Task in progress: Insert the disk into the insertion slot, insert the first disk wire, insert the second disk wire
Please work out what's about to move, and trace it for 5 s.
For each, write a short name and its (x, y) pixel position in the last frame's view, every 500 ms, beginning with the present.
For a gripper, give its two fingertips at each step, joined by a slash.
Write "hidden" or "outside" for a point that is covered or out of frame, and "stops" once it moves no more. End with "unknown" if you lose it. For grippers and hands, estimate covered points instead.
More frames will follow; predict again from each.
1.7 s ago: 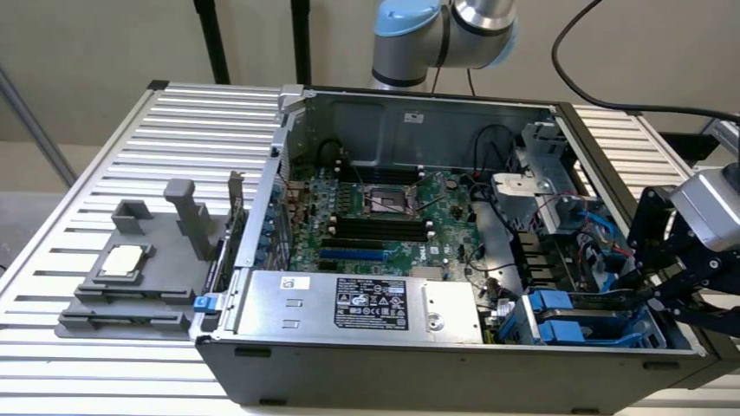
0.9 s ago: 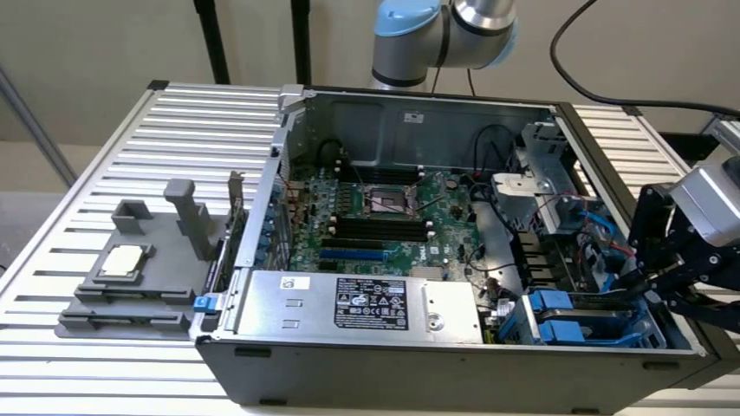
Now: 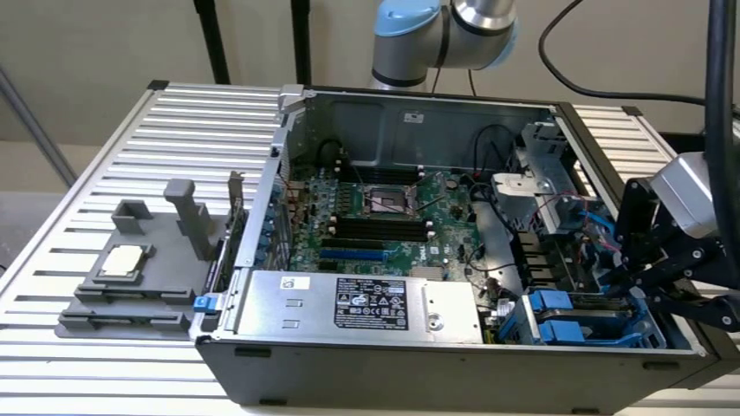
gripper: (609, 282)/(613, 289) (606, 283)/(609, 290) (603, 284)/(606, 291) (602, 285)/(605, 292) (601, 288)/(603, 295) stops

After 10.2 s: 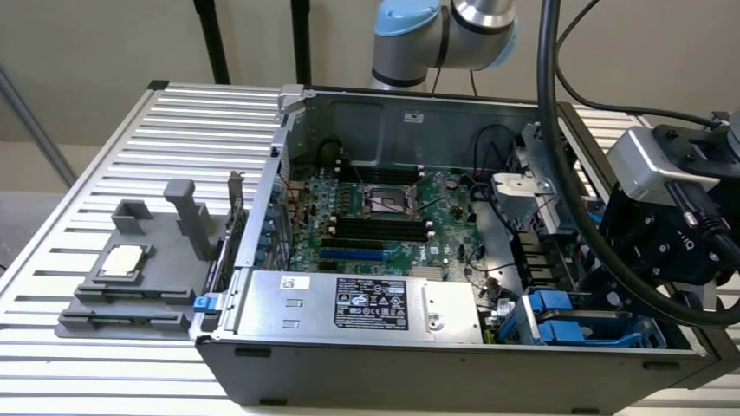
gripper: (590, 287)/(596, 302) (590, 287)/(596, 302) (583, 287)/(589, 301) (579, 280)/(584, 294) (588, 259)/(594, 274) (588, 247)/(593, 261) (600, 243)/(606, 257) (608, 244)/(614, 257) stops

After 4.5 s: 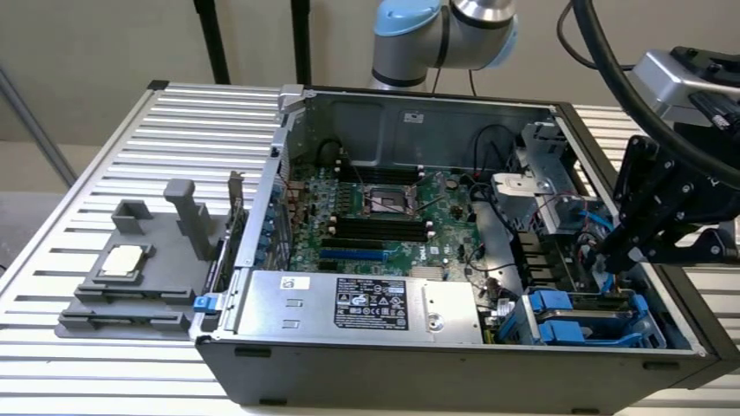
gripper: (609, 251)/(616, 264) (606, 247)/(612, 260) (606, 250)/(613, 263) (605, 253)/(611, 266) (605, 255)/(610, 264) (602, 256)/(604, 262) (591, 257)/(593, 263) (594, 261)/(596, 267) (595, 272)/(598, 278) (595, 279)/(597, 285) (595, 280)/(598, 286)

